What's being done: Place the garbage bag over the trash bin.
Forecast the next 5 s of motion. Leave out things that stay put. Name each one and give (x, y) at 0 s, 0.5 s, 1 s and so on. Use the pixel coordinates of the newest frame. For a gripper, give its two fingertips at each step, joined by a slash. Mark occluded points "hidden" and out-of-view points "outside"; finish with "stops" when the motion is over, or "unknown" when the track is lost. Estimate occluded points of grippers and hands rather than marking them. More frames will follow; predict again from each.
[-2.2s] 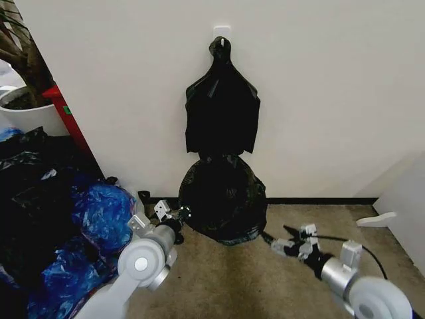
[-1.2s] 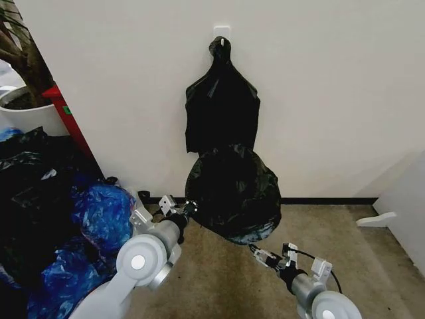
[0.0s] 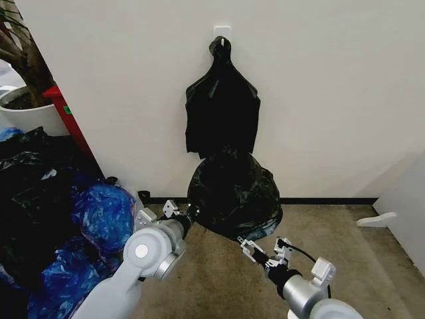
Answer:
black garbage bag: (235, 195) (234, 194) (225, 194) (228, 203) (240, 218) (249, 224) (255, 228) (253, 226) (237, 216) (232, 211) (238, 215)
white trash bin: (236, 199) (238, 198) (228, 198) (229, 205) (242, 219) (250, 224) (257, 228) (254, 227) (237, 217) (232, 213) (238, 217)
robot's left gripper: (201, 208)/(201, 207) (200, 206)/(200, 205) (197, 202)/(197, 202) (188, 196)/(188, 195) (208, 197)/(208, 197) (216, 194)/(217, 194) (221, 198)/(221, 198) (217, 195)/(218, 196) (208, 198)/(209, 199) (196, 195)/(196, 195) (204, 201)/(205, 201)
robot's right gripper: (252, 246)/(235, 233) (270, 251)/(251, 242) (262, 245)/(240, 243) (283, 221)/(260, 215) (304, 181)/(292, 172) (303, 188)/(286, 185) (309, 184)/(292, 181) (307, 185)/(290, 183) (323, 164)/(305, 160) (279, 182)/(253, 189) (246, 205)/(235, 207)

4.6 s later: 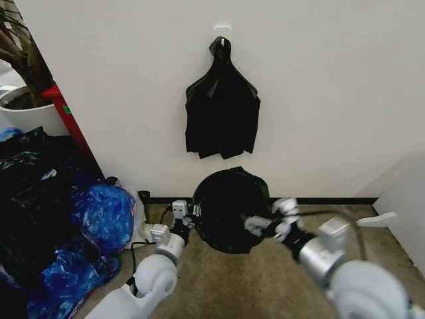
black garbage bag: (232, 210) (239, 216) (245, 220) (249, 224) (252, 228) (246, 226) (249, 230) (252, 234) (253, 236) (254, 233) (255, 241)
white trash bin: (232, 212) (239, 218) (245, 222) (249, 226) (252, 229) (246, 227) (249, 231) (252, 235) (253, 237) (254, 235) (255, 242)
robot's left gripper: (199, 195)/(199, 195) (205, 201)/(205, 201) (209, 202)/(210, 202) (212, 204)/(213, 204) (215, 208)/(215, 208) (209, 205)/(210, 205) (210, 207)/(211, 207) (215, 210)/(215, 210) (215, 210)/(216, 210) (215, 204)/(215, 205) (216, 216)/(217, 217)
robot's right gripper: (262, 198)/(240, 206) (244, 207)/(236, 208) (236, 210)/(236, 209) (236, 208)/(236, 208) (234, 211)/(234, 211) (229, 216)/(229, 216) (248, 211)/(248, 211) (256, 211)/(256, 211) (245, 223)/(245, 223) (245, 231)/(245, 231) (248, 219)/(248, 219)

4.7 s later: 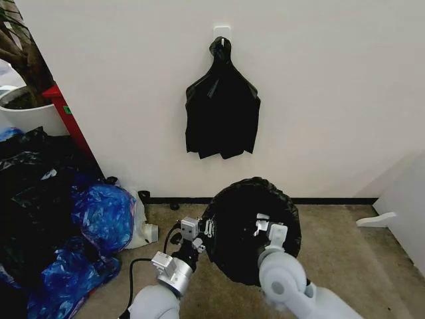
black garbage bag: (251, 231) (258, 248) (264, 247) (256, 245) (228, 228) (222, 237) (237, 237) (247, 242) stops
white trash bin: (251, 233) (258, 249) (263, 248) (256, 245) (228, 229) (222, 238) (237, 238) (247, 243) stops
robot's left gripper: (213, 206)/(214, 206) (221, 222)/(221, 222) (223, 221)/(224, 221) (219, 221)/(220, 221) (196, 218)/(196, 218) (189, 228)/(190, 228) (210, 225)/(210, 225) (218, 231)/(218, 231) (214, 234)/(220, 232) (209, 232)/(227, 228) (205, 225)/(229, 222)
robot's right gripper: (247, 223)/(247, 223) (253, 218)/(253, 218) (257, 215)/(257, 215) (242, 221)/(242, 221) (239, 198)/(239, 198) (291, 174)/(277, 177) (326, 210)/(294, 214) (314, 209)/(283, 211) (309, 202)/(277, 202) stops

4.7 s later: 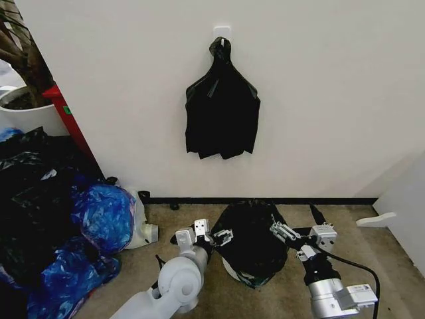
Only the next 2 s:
robot's left gripper: (207, 232)/(230, 228) (196, 207)/(220, 206) (140, 175)/(166, 185) (98, 219)/(129, 223) (96, 238)/(129, 240)
robot's right gripper: (306, 202)/(274, 203) (313, 199)/(280, 199) (324, 213)/(292, 214) (328, 242)/(295, 242) (333, 248)/(297, 246)

